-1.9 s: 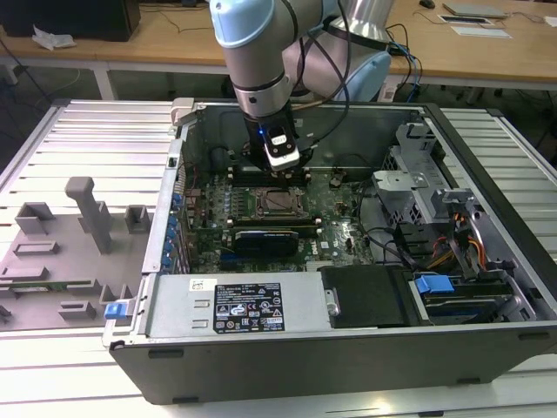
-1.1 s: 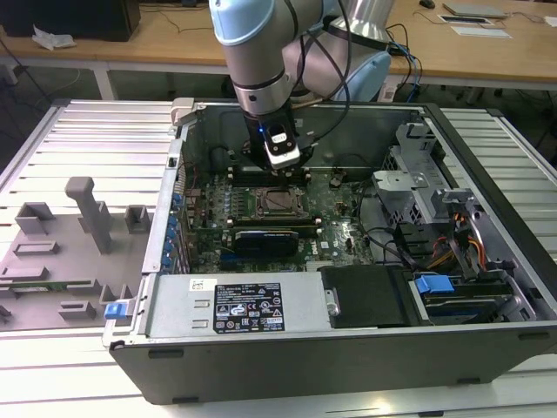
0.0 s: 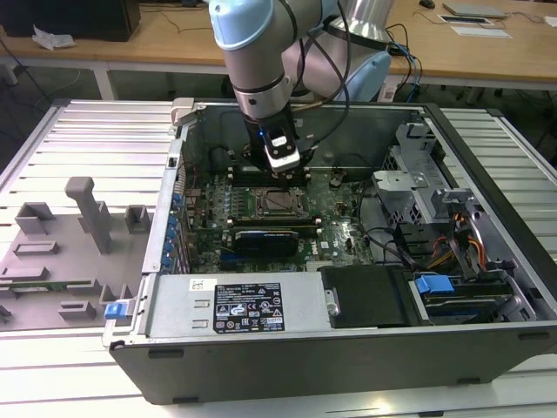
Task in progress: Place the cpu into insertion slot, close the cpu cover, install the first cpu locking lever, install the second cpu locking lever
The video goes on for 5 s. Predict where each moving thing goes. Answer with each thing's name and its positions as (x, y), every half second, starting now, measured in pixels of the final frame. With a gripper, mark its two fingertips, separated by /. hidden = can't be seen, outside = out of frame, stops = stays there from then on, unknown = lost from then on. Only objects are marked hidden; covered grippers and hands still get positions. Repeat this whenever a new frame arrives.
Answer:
gripper: (286, 187)/(286, 187) (286, 185)/(286, 185) (287, 180)/(287, 180) (287, 180)/(286, 180) (281, 183)/(281, 183) (281, 186)/(281, 186) (282, 192)/(281, 191) (282, 195)/(282, 195) (283, 199)/(282, 199) stops

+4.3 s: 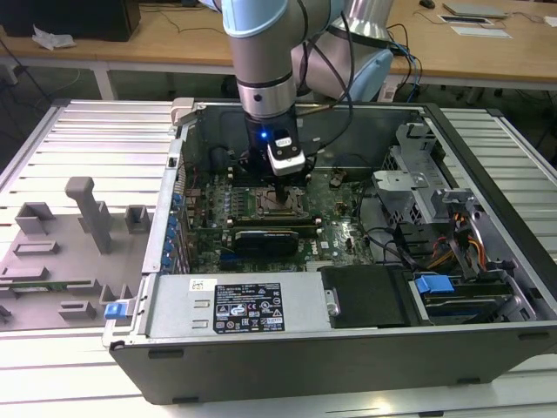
gripper: (283, 200)/(283, 200) (283, 200)/(283, 200) (277, 201)/(276, 201) (277, 200)/(277, 200) (279, 200)/(278, 200) (279, 196)/(279, 196) (280, 189)/(280, 189) stops

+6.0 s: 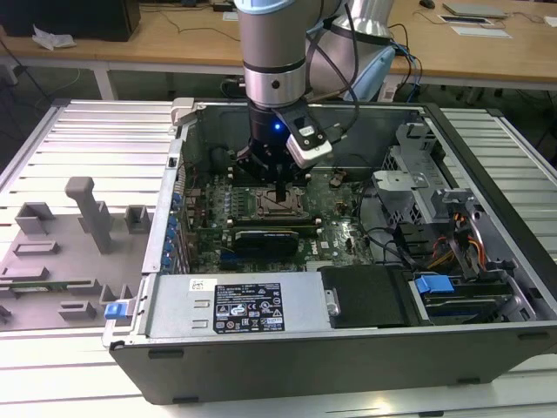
gripper: (281, 199)/(281, 199) (282, 200)/(281, 200) (282, 204)/(282, 204) (282, 206)/(281, 206) (280, 206)/(279, 206) (277, 208)/(277, 208) (275, 211)/(274, 211) (273, 212)/(273, 212) (269, 212)/(268, 212) stops

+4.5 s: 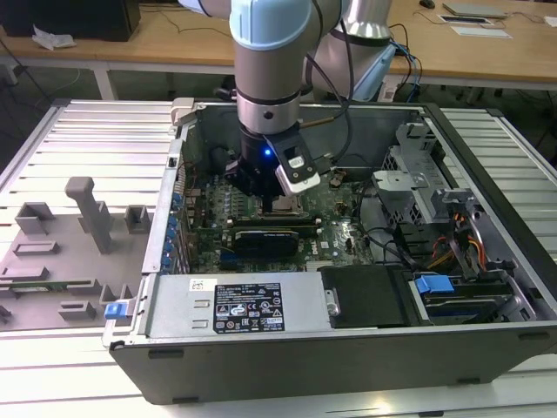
gripper: (268, 209)/(268, 209) (268, 212)/(267, 212) (265, 213)/(265, 213) (261, 215)/(261, 215) (259, 215)/(259, 215) (257, 215)/(257, 215) stops

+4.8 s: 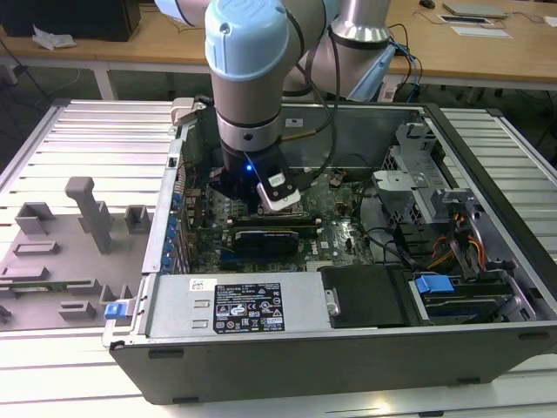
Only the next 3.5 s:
gripper: (254, 210)/(253, 210) (260, 212)/(260, 212) (275, 213)/(275, 213) (279, 211)/(279, 211) (278, 203)/(278, 203) (278, 197)/(277, 197) (280, 196)/(279, 196) (280, 191)/(280, 191)

